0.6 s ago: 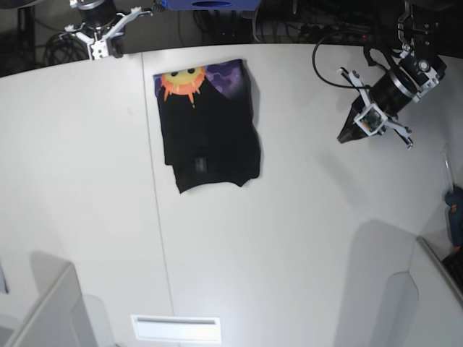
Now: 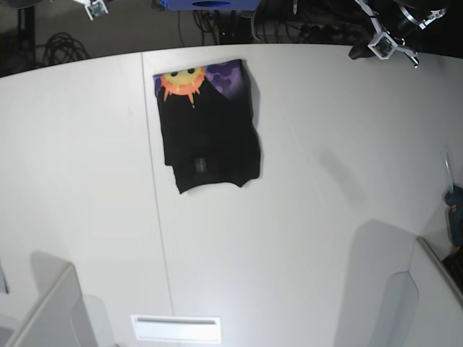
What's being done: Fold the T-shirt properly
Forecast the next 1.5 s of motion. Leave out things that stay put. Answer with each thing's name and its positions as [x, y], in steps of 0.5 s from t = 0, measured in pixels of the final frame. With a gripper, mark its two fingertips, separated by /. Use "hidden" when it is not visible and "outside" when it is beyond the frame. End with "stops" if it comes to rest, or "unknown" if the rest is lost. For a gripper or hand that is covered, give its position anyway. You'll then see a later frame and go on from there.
robot's left gripper: [351, 55]/[351, 55] outside outside outside
robot's right gripper: [109, 3]/[109, 3] outside outside outside

